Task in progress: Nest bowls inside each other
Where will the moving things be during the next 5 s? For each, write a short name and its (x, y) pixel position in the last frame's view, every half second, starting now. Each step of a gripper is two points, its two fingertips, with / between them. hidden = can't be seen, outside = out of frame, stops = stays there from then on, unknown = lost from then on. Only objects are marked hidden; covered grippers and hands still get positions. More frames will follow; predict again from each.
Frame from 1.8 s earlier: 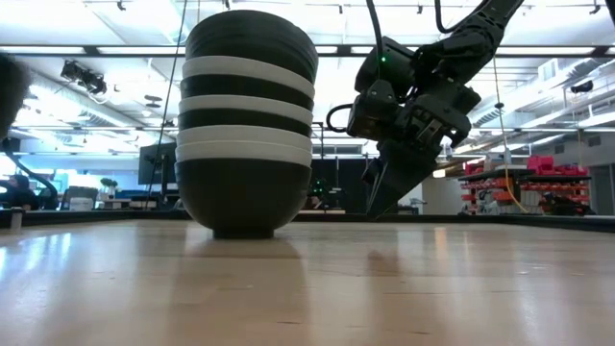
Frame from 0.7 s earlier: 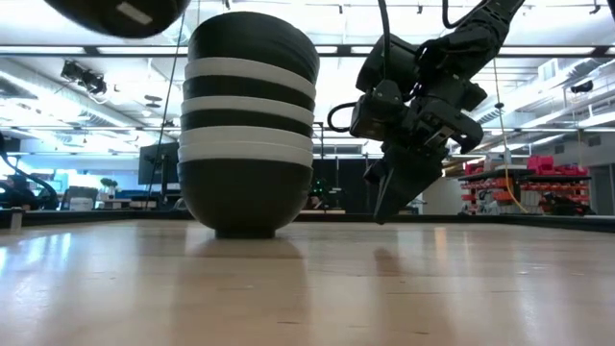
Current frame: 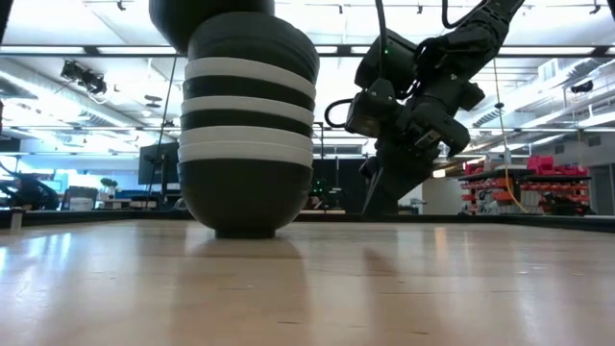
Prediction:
black bowl: (211, 17) (236, 19) (225, 35) (241, 37) (244, 50) (242, 57) (239, 52) (232, 49) (225, 50) (219, 49) (215, 48)
stack of black and white bowls: (248, 125) (248, 125) (245, 129) (242, 129) (238, 129) (237, 130) (235, 128) (231, 126) (224, 126) (215, 125) (210, 125)
robot's left gripper: outside outside (265, 18)/(266, 17) (290, 3)/(291, 2) (280, 37)/(281, 36) (278, 48)/(280, 47) (274, 37)/(275, 36) (271, 32)/(273, 31) (250, 57)/(252, 56) (250, 57)/(251, 56) (251, 43)/(259, 37)
robot's right gripper: (369, 215)/(369, 215) (349, 203)/(349, 203) (334, 189)/(334, 189) (313, 173)/(313, 173) (304, 162)/(304, 162) (307, 143)/(307, 143) (324, 166)/(324, 166) (343, 186)/(343, 186) stops

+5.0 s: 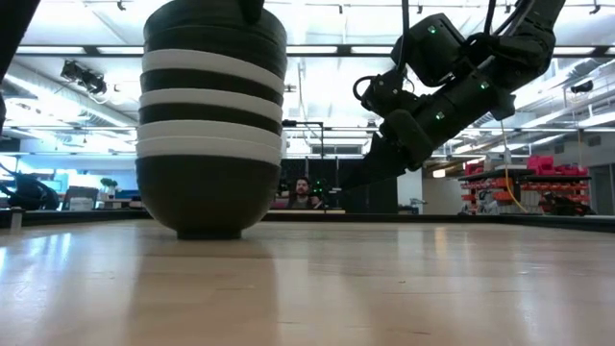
robot's left gripper: (251, 43)/(259, 37) (249, 32)/(258, 25) (250, 34)/(257, 29) (252, 38)/(258, 33) (248, 26)/(254, 21) (246, 15)/(251, 9) (247, 24)/(252, 19) (259, 27)/(263, 24) (275, 27)/(280, 24) (280, 19)/(284, 19) (271, 42)/(274, 43)
robot's right gripper: (343, 186)/(343, 186) (344, 187)/(344, 187) (344, 188)/(344, 188) (345, 189)/(345, 189) (347, 191)/(347, 191) (347, 191)/(347, 191) (347, 191)/(347, 191) (347, 191)/(347, 191) (348, 192)/(348, 192) (327, 163)/(327, 163) (329, 31)/(329, 31)

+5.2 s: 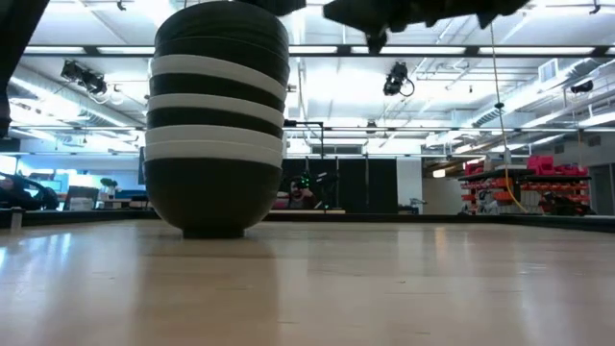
robot's left gripper: (263, 49)/(266, 50) (255, 55)/(257, 56) (256, 45)/(259, 45) outside outside outside outside outside outside (144, 13)/(144, 13) (148, 9)/(148, 9)
robot's right gripper: (328, 13)/(328, 13) (287, 28)/(287, 28) (314, 39)/(314, 39) outside outside outside outside outside outside (477, 14)/(477, 14) (491, 4)/(491, 4)

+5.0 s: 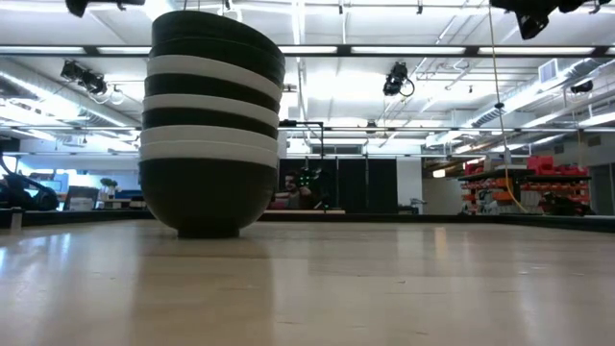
robot's left gripper: (148, 9)/(148, 9) (150, 8)/(150, 8) outside outside (163, 28)/(163, 28) (154, 8)/(154, 8) (153, 16)/(153, 16) (160, 31)/(160, 31) (165, 70)/(165, 70) (169, 107)/(169, 107) (176, 138)/(176, 138)
robot's right gripper: (491, 4)/(491, 4) outside outside outside outside outside outside outside (533, 20)/(533, 20) (517, 69)/(517, 69) (492, 106)/(492, 106)

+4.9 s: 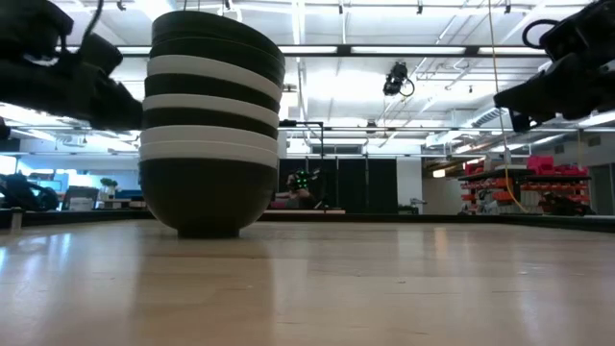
robot's left gripper: (175, 130)/(175, 130) (177, 137)/(177, 137) (181, 119)/(181, 119) (179, 101)/(179, 101) (173, 99)/(173, 99) (173, 107)/(173, 107) (176, 131)/(176, 131) (173, 136)/(173, 136) (173, 151)/(173, 151) (176, 147)/(176, 147) (177, 147)/(177, 147)
robot's right gripper: (495, 102)/(495, 102) (488, 108)/(487, 109) (487, 103)/(486, 103) (484, 90)/(484, 90) (484, 88)/(484, 88) (485, 87)/(485, 87) (488, 91)/(488, 91) (490, 90)/(490, 90) (492, 95)/(492, 95) stops

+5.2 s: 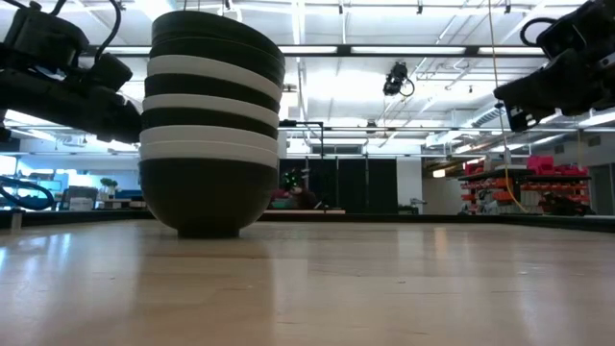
robot's left gripper: (176, 149)/(176, 149) (176, 150)/(176, 150) (175, 150)/(175, 150) (175, 150)/(175, 150) (175, 150)/(175, 150) (175, 150)/(175, 150) (175, 157)/(175, 157) (177, 154)/(177, 154) (178, 133)/(178, 133) (175, 123)/(175, 123) (173, 111)/(173, 110)
robot's right gripper: (494, 95)/(494, 95) (499, 124)/(499, 124) (515, 111)/(515, 111) (514, 76)/(514, 76) (516, 82)/(516, 82) (516, 115)/(516, 115) (514, 117)/(514, 117) (514, 117)/(513, 118) (514, 117)/(513, 118) (514, 117)/(513, 118) (511, 101)/(510, 102)

